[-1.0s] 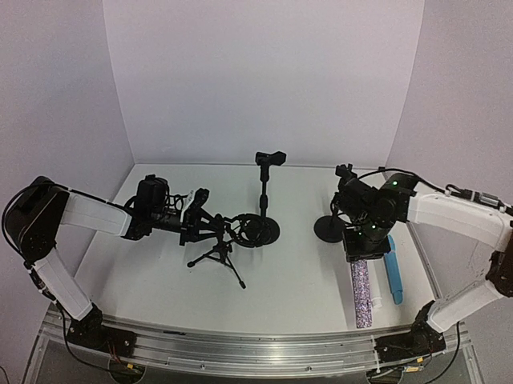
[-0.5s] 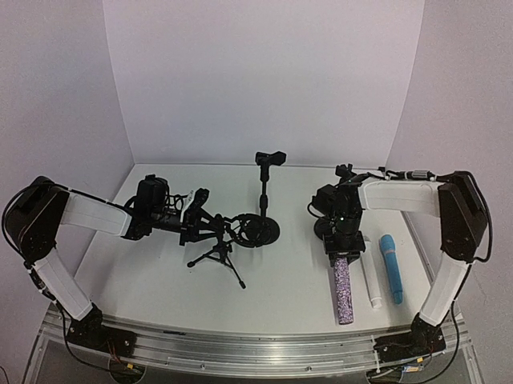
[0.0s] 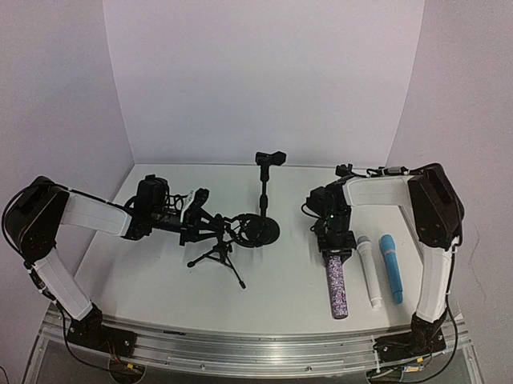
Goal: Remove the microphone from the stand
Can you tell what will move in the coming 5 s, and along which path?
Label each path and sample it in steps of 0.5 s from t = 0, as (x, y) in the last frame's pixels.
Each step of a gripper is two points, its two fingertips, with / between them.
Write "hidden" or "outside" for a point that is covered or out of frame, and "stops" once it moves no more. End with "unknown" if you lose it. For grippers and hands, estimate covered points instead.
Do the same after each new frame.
black tripod stand with shock mount: (228, 243) (228, 243) (228, 243) (226, 241) (213, 227) (201, 213) (193, 205) stops
robot's left gripper: (222, 226)/(222, 232) (222, 226)/(222, 232) (222, 226)/(222, 232) (222, 226)/(221, 232) (220, 224)/(220, 230) (197, 208)/(198, 213) (184, 191)/(185, 195) (183, 187)/(188, 205) (164, 181)/(176, 199) (125, 201)/(149, 204) (108, 221)/(135, 224)
robot's right gripper: (328, 264)/(340, 263) (324, 265)/(339, 264) (323, 264)/(343, 263) (323, 259)/(346, 257) (319, 257)/(351, 252) (305, 245)/(336, 239) (302, 228)/(330, 221) (301, 227)/(329, 221) (326, 209)/(357, 211) (390, 229)/(418, 239) (393, 240)/(420, 246)

